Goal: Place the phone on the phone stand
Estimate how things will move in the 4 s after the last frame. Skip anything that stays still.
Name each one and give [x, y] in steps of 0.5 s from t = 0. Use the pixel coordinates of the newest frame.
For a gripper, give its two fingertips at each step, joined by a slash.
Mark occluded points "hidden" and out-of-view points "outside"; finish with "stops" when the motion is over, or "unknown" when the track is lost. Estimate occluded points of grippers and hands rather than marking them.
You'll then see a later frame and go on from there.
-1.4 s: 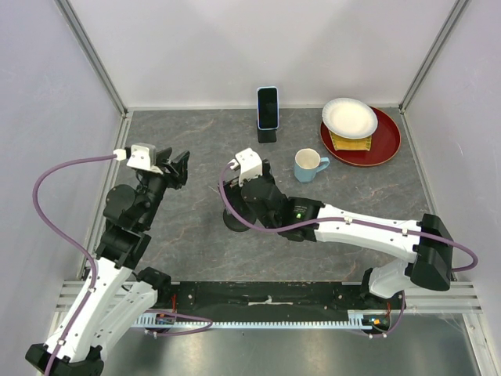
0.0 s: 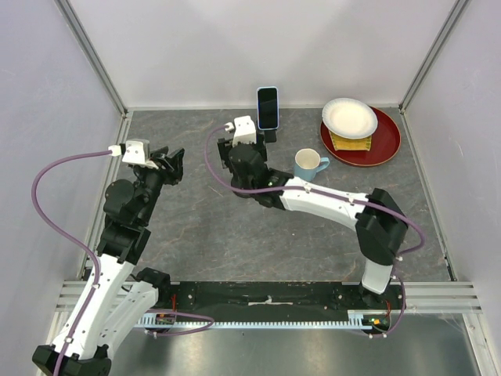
black round-base phone stand: [242, 173] [239, 153] [237, 137] [234, 121] stops
robot's left gripper: [168, 146]/[182, 147] [168, 146]/[180, 146] [171, 147]/[186, 147] [173, 147]/[188, 147] [174, 147]/[189, 147] [176, 147]/[190, 148] [176, 148]/[190, 148] [178, 149]/[192, 149] [184, 149]/[196, 149]
robot's right gripper: [230, 145]/[254, 140] [228, 104]/[250, 103] [229, 89]/[251, 90] [227, 89]/[248, 89] [226, 88]/[248, 88] [223, 89]/[246, 88] [218, 92]/[243, 90] [214, 83]/[240, 76] [246, 111]/[273, 97]

